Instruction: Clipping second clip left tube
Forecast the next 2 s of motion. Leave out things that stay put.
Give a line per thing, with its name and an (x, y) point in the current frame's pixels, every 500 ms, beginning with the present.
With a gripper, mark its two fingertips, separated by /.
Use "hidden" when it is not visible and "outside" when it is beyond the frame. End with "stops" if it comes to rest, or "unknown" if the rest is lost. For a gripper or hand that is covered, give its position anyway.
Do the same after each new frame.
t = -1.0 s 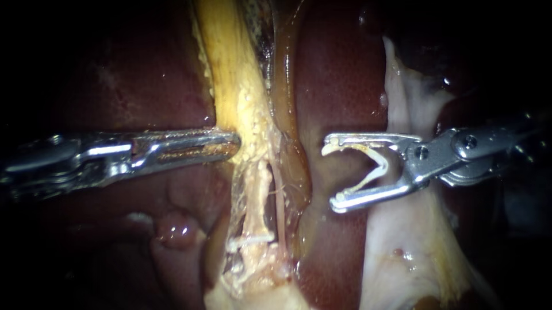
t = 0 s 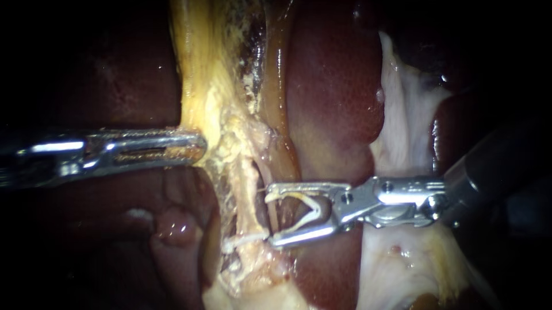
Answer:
white surgical clip: (295, 213) (273, 221) (254, 238) (239, 240) (233, 240)
right clip applier: (268, 189)/(271, 242) (252, 201)/(250, 249) (236, 214)/(229, 270) (219, 225)/(211, 262) (208, 239)/(204, 249)

